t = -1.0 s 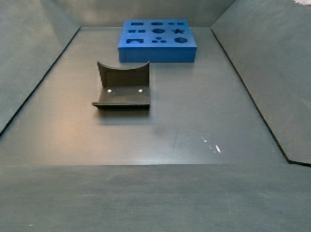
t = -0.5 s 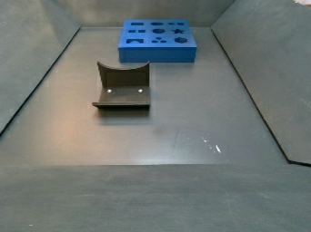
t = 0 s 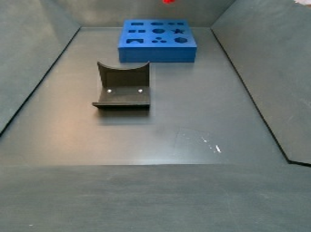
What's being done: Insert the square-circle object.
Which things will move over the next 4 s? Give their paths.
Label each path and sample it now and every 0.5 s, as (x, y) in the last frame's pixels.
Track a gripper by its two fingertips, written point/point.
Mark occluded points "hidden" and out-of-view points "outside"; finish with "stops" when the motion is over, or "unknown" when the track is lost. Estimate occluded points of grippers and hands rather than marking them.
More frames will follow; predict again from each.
red square-circle peg: (169, 0) (174, 3) (179, 7) (182, 8) (180, 8) (179, 10) (179, 10) (179, 14) (175, 15)
robot gripper: outside outside outside (185, 1)/(183, 0) (183, 2)/(181, 0) (181, 4)/(180, 1) (181, 4)/(180, 1) (180, 14)/(179, 10) (176, 16)/(175, 12)

